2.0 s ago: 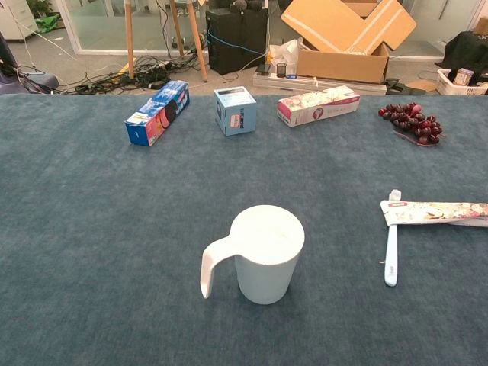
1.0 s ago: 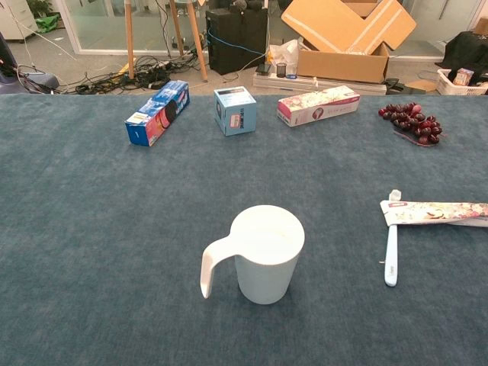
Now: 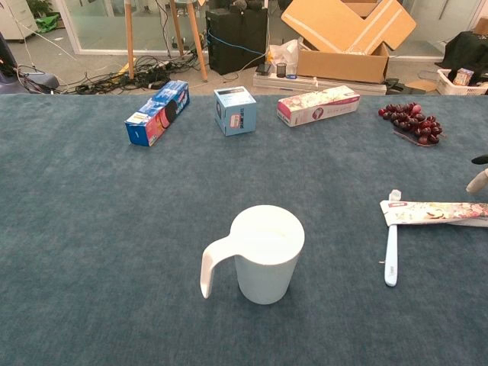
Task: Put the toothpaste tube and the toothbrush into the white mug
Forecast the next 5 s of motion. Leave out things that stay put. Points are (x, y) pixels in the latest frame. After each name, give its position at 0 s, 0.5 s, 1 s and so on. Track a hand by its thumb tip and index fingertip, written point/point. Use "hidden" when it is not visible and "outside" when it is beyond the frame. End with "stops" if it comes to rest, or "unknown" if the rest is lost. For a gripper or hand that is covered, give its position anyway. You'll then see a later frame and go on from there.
floral toothpaste tube: (445, 213) (445, 213) (444, 211) (436, 194) (411, 159) (368, 120) (342, 91) (332, 106) (331, 135) (323, 161) (309, 161)
five-fingered robot hand: (486, 225)/(469, 191) (473, 222)/(462, 205) (467, 218)/(460, 204) (459, 194)/(451, 180) (427, 155)/(418, 141) (384, 115)/(372, 100) (359, 82)/(346, 67) (351, 93)/(336, 78) (349, 121)/(333, 105) (339, 144)/(320, 129) (323, 146)/(306, 130)

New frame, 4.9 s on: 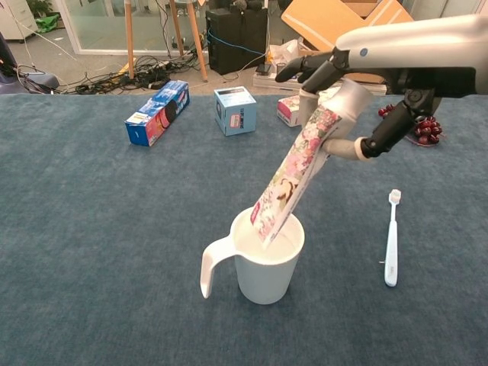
floral toothpaste tube: (310, 160) (308, 163) (306, 177) (299, 194) (289, 209) (283, 215) (274, 218) stops
five-fingered robot hand: (323, 146)/(306, 130) (322, 148)/(304, 132) (319, 163)/(302, 149) (311, 181)/(295, 167) (299, 199)/(284, 184) (290, 207)/(275, 192) (279, 215)/(266, 200) (275, 219)/(259, 204) (274, 217)/(240, 192) (283, 205)/(238, 167) (301, 189)/(254, 150)

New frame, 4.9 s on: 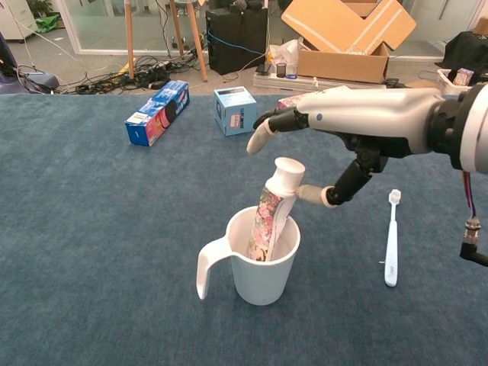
five-fingered robot hand: (297, 191)/(250, 153) (313, 181)/(264, 144) (399, 175)/(344, 140) (469, 236)/(427, 230) (486, 273)/(463, 266) (486, 274)/(435, 269) (466, 273)/(414, 271) (451, 274)/(400, 273) (438, 267)/(389, 265) (427, 253)/(380, 250) (427, 239)/(388, 235)

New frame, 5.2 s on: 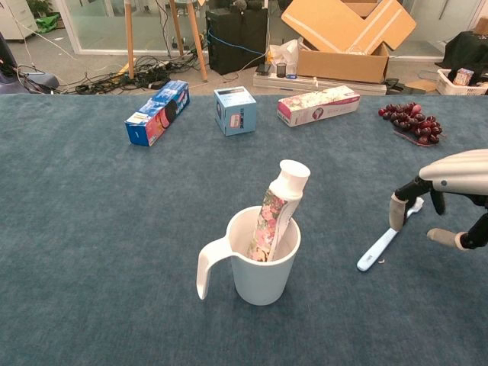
light blue toothbrush: (389, 236) (389, 236) (389, 236) (389, 236) (389, 236) (390, 237) (395, 234) (400, 223) (395, 206) (388, 191) (384, 169)
five-fingered robot hand: (428, 233)/(396, 230) (426, 260)/(384, 236) (411, 266)/(373, 243) (397, 268)/(368, 246) (389, 268)/(365, 249) (387, 265)/(374, 251) (388, 261)/(379, 248) (391, 244)/(384, 231) (393, 221)/(386, 208) (391, 203)/(385, 188) (390, 178)/(385, 162)

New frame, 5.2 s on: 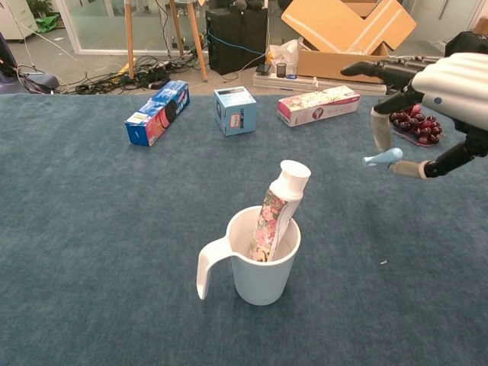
light blue toothbrush: (384, 158) (361, 103) (320, 79) (286, 90) (274, 115) (270, 144) (275, 183) (278, 215) (278, 237) (282, 240) (282, 240)
five-fingered robot hand: (390, 166)/(384, 150) (370, 109)/(364, 89) (329, 80)/(324, 61) (295, 87)/(289, 71) (284, 106)/(276, 92) (280, 132)/(271, 118) (285, 171)/(276, 157) (293, 201)/(274, 179) (301, 199)/(253, 151) (327, 177)/(276, 124) (413, 167)/(356, 115)

